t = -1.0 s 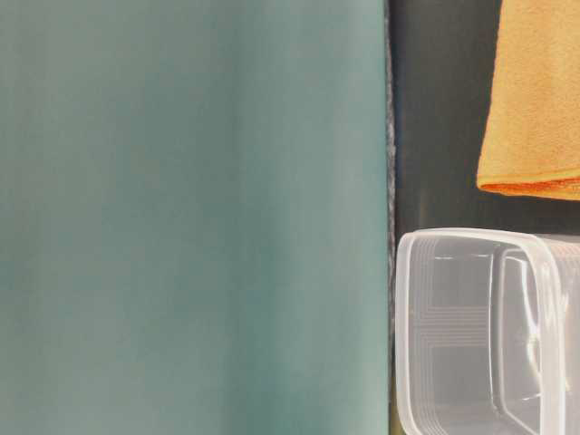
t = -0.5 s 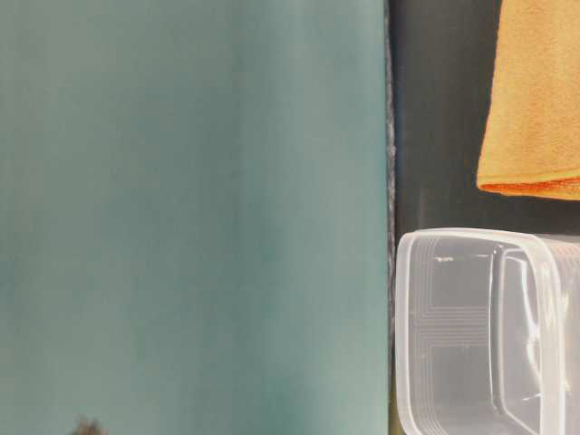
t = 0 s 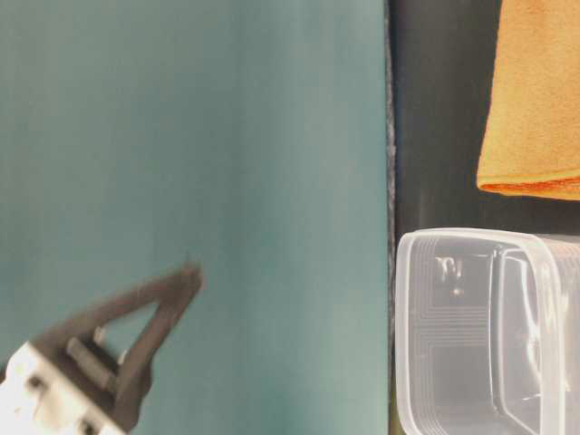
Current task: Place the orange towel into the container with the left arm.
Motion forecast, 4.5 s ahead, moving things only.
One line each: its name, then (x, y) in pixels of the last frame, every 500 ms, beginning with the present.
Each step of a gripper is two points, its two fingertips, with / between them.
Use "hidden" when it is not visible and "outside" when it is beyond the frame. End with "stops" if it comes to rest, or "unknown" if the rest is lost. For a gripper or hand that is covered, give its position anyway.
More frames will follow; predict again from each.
orange towel: (540, 96) (540, 96) (547, 93) (553, 90) (444, 186) (330, 301) (370, 337) (426, 340) (518, 339) (518, 339)
black robot gripper: (192, 265)/(200, 274) (417, 88)/(426, 107) (491, 66)/(496, 81) (563, 46)/(564, 56) (442, 160)/(443, 170) (296, 302)/(300, 313) (336, 348)/(340, 362) (302, 354)/(303, 377) (224, 360)/(216, 399) outside

